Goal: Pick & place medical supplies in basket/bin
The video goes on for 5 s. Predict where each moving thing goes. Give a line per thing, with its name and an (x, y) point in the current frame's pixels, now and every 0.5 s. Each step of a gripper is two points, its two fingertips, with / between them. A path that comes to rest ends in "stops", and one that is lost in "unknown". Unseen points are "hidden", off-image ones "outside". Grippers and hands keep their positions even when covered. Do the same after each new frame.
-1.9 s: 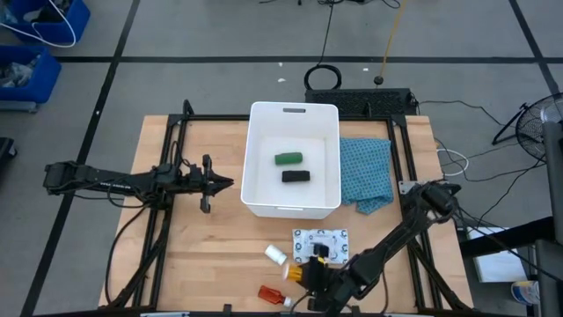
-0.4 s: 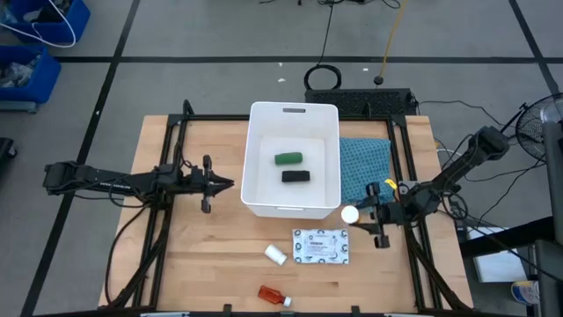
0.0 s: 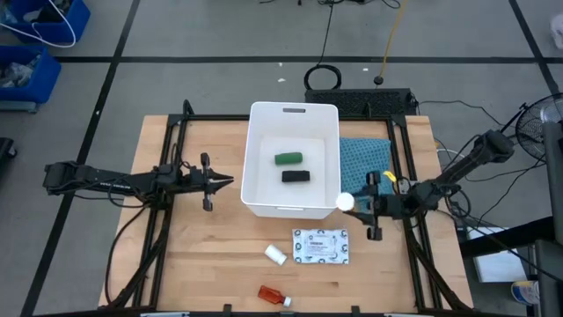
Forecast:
orange pill bottle with white cap: (347, 203) (308, 162) (285, 163) (283, 172) (282, 181) (281, 188) stops
robot's right gripper: (344, 208)/(344, 196) (308, 167)/(311, 155) (288, 169)/(288, 159) (285, 179)/(283, 170) (286, 187)/(283, 179) (286, 189)/(284, 180) (287, 184)/(286, 170) (300, 179)/(298, 168) (331, 188)/(331, 187) (340, 189)/(340, 189) (340, 190)/(340, 190)

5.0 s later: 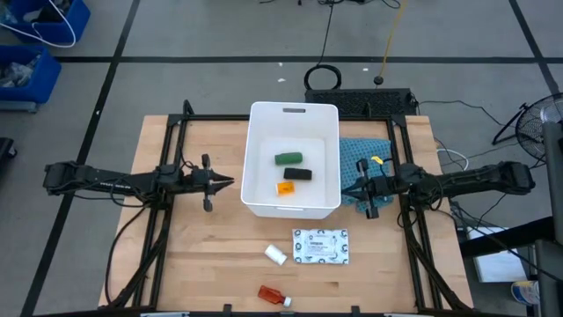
white pill bottle: (275, 254) (275, 254) (275, 254) (275, 254) (275, 254) (275, 255) (275, 256) (265, 251) (239, 209) (229, 169) (248, 154)
robot's left gripper: (234, 180)/(234, 183) (236, 214)/(235, 216) (265, 237)/(265, 240) (269, 257)/(262, 273) (279, 250)/(267, 271) (282, 247)/(270, 266) (278, 251)/(271, 262) (271, 248)/(264, 258) (235, 193)/(234, 205) (223, 166)/(226, 178) (219, 154)/(222, 165)

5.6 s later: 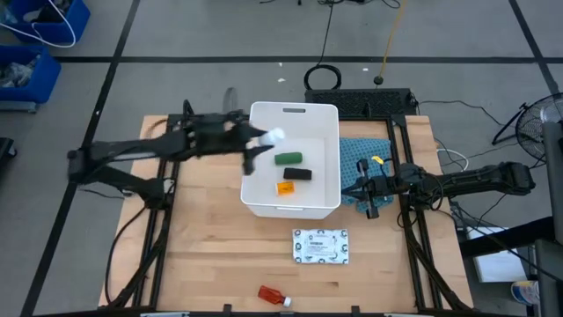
white pill bottle: (272, 137) (299, 158) (294, 176) (282, 189) (279, 197) (275, 199) (270, 198) stops
robot's left gripper: (272, 133)/(274, 144) (300, 156)/(299, 165) (294, 170)/(292, 179) (281, 185)/(277, 193) (280, 196)/(275, 204) (279, 193)/(273, 203) (279, 177)/(270, 195) (247, 159)/(245, 166) (238, 168)/(238, 168) (235, 177)/(235, 177) (235, 182)/(235, 182)

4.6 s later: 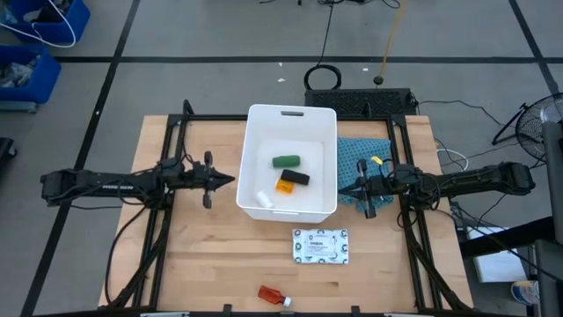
robot's left gripper: (235, 178)/(235, 178) (231, 184)/(231, 184) (224, 181)/(224, 181) stops
robot's right gripper: (339, 190)/(339, 190) (338, 188)/(338, 188) (338, 189)/(338, 189) (340, 188)/(340, 188) (350, 200)/(350, 200) (348, 238)/(348, 238) (349, 239)/(351, 229) (345, 245)/(351, 234) (343, 244)/(348, 235) (340, 245)/(344, 236) (342, 240)/(342, 240)

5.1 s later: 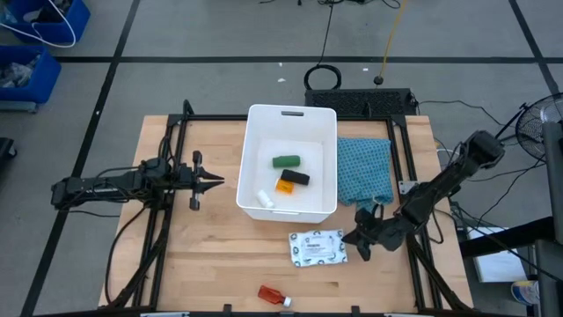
patterned pack of wipes: (318, 247) (319, 247) (343, 248) (351, 252) (351, 252) (351, 252) (351, 251) (349, 250) stops
robot's right gripper: (341, 240)/(341, 240) (341, 241)/(341, 241) (345, 245)/(345, 245) (355, 250)/(355, 249) (374, 272)/(374, 268) (367, 282)/(367, 280) (372, 285)/(376, 280) (371, 284)/(377, 278) (365, 271)/(370, 266) (364, 261)/(365, 259) (362, 266)/(362, 266)

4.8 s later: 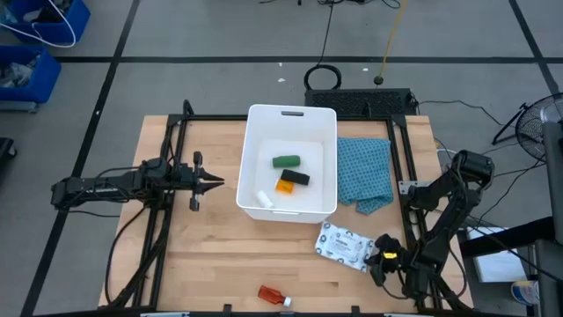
patterned pack of wipes: (345, 247) (352, 245) (354, 241) (350, 213) (354, 154) (320, 144) (304, 155) (302, 177) (298, 165) (295, 153) (293, 145)
robot's right gripper: (365, 262)/(365, 262) (363, 260)/(363, 260) (354, 246)/(354, 246) (360, 218)/(360, 218) (367, 157)/(367, 157) (322, 144)/(322, 144) (300, 155)/(300, 155) (307, 177)/(307, 177) (298, 160)/(298, 160) (290, 142)/(290, 142) (289, 150)/(289, 150)

